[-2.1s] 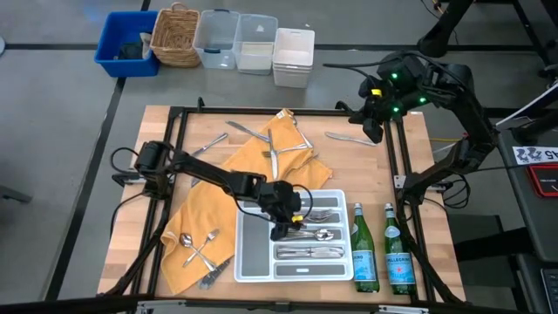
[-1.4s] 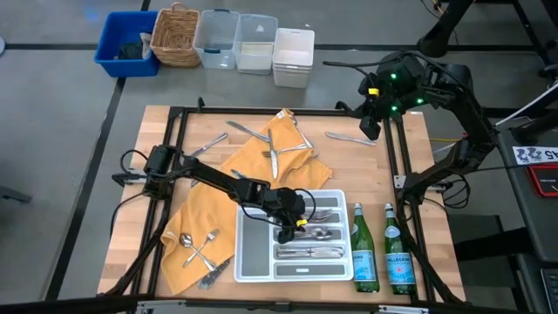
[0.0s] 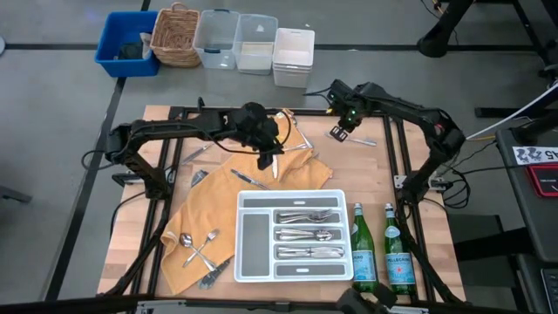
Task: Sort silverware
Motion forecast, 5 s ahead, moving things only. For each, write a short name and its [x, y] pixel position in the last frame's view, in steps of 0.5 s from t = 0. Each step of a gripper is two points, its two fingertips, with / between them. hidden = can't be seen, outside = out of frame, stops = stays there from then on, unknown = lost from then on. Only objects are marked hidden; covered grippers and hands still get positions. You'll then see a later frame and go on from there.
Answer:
robot's right gripper: [346, 128]/[348, 126] [349, 137]/[351, 132] [351, 136]/[354, 132] [353, 139]/[356, 134] [356, 143]/[358, 138] [353, 141]/[355, 136] [353, 141]/[354, 138] [353, 143]/[353, 142] [354, 145]/[354, 144] [349, 150]/[350, 148] [345, 153]/[347, 148]

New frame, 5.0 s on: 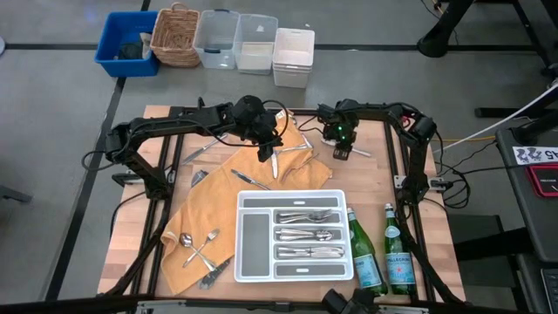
silver table knife: [346, 148] [345, 150] [344, 152] [341, 151] [328, 151] [316, 151] [306, 151] stops
robot's left gripper: [281, 139]/[282, 143] [281, 139]/[282, 143] [281, 139]/[282, 143] [281, 139]/[282, 143] [281, 140]/[282, 143] [281, 139]/[282, 142] [281, 139]/[282, 142] [281, 140]/[282, 143] [279, 153]/[281, 156] [254, 152]/[255, 155] [249, 160]/[251, 162]
robot's right gripper: [345, 153]/[347, 148] [344, 154]/[345, 151] [343, 154]/[343, 152] [340, 152]/[341, 150] [331, 146]/[332, 145] [312, 131]/[313, 130] [312, 131]/[313, 129] [304, 148]/[304, 142] [308, 150]/[307, 145] stops

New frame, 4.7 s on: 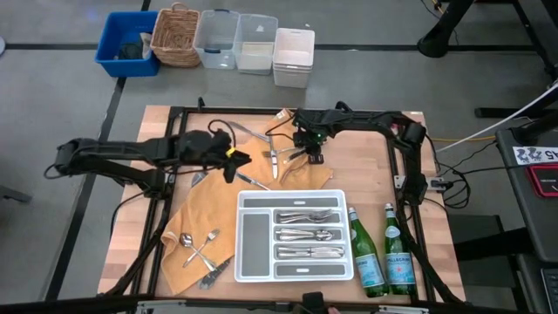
silver table knife: [306, 151] [308, 151] [310, 151] [310, 148] [290, 132] [257, 97] [248, 94] [244, 98] [244, 102] [244, 105] [245, 106]
robot's left gripper: [250, 156]/[251, 159] [249, 160]/[251, 162] [249, 159]/[251, 162] [249, 158]/[250, 161] [248, 155]/[250, 158] [247, 137]/[250, 140] [248, 117]/[255, 120] [248, 112]/[255, 114] stops
robot's right gripper: [308, 151]/[307, 146] [310, 153]/[309, 148] [314, 153]/[313, 151] [312, 149]/[312, 148] [292, 133]/[292, 132] [259, 101]/[260, 100] [249, 101]/[250, 100] [247, 104]/[248, 102] [247, 105]/[248, 103] [245, 112]/[246, 110] [246, 111]/[246, 109]

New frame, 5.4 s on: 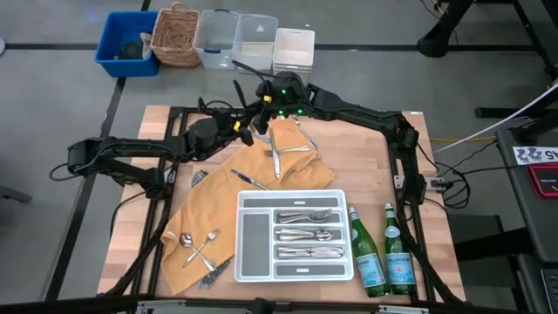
silver table knife: [245, 106] [249, 110] [263, 140] [281, 188] [298, 236] [307, 249] [311, 251] stops
robot's left gripper: [252, 113]/[252, 113] [257, 119]/[257, 119] [269, 149]/[269, 149] [295, 204]/[295, 204] [301, 247]/[301, 248] [294, 251]/[294, 253] [294, 249]/[292, 254] [278, 242]/[277, 248] [224, 253]/[227, 257] [196, 260]/[201, 262] [193, 253]/[198, 254]
robot's right gripper: [245, 111]/[247, 108] [257, 111]/[260, 105] [300, 116]/[304, 109] [323, 132]/[326, 125] [332, 141]/[336, 134] [333, 146]/[337, 139] [331, 147]/[334, 140] [324, 145]/[328, 138] [313, 159]/[315, 151] [304, 179]/[304, 170] [305, 185]/[305, 176]

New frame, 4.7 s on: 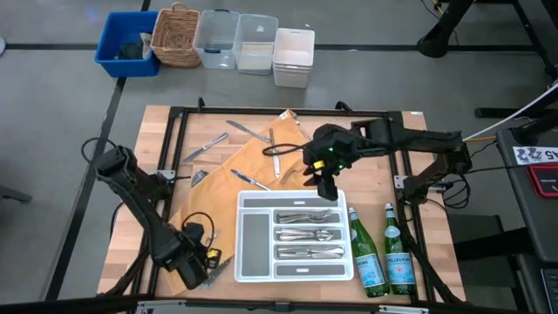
robot's left gripper: [196, 256]/[201, 257] [193, 255]/[199, 256] [191, 253]/[197, 253] [196, 252]/[199, 252] [195, 246]/[198, 246] [193, 247]/[197, 247] [194, 248]/[200, 248] [201, 237]/[205, 237] [205, 238]/[205, 238] [206, 244]/[206, 244] [204, 246]/[205, 246]

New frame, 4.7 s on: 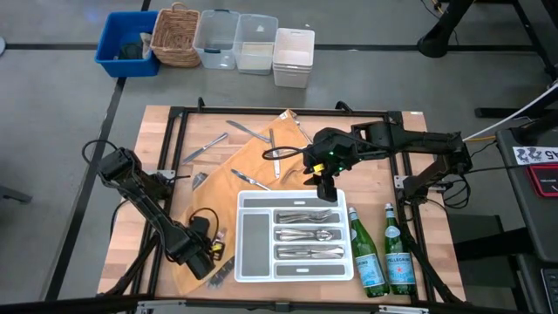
silver spoon: hidden hidden hidden hidden hidden hidden hidden [288, 221] [302, 233] stops
robot's left gripper: [205, 245]/[205, 245] [204, 245]/[204, 245] [204, 246]/[207, 248] [204, 250]/[206, 251] [206, 254]/[206, 254] [226, 255]/[226, 255] [289, 209]/[289, 209] [296, 219]/[296, 220] [301, 228]/[301, 229] [303, 226]/[303, 233] [283, 202]/[283, 208]
robot's right gripper: [304, 184]/[304, 174] [304, 184]/[304, 174] [304, 184]/[304, 174] [305, 184]/[305, 174] [312, 184]/[312, 175] [331, 181]/[330, 171] [335, 163]/[335, 153] [327, 131]/[331, 123] [319, 140]/[322, 133] [317, 154]/[319, 146] [299, 156]/[299, 148]

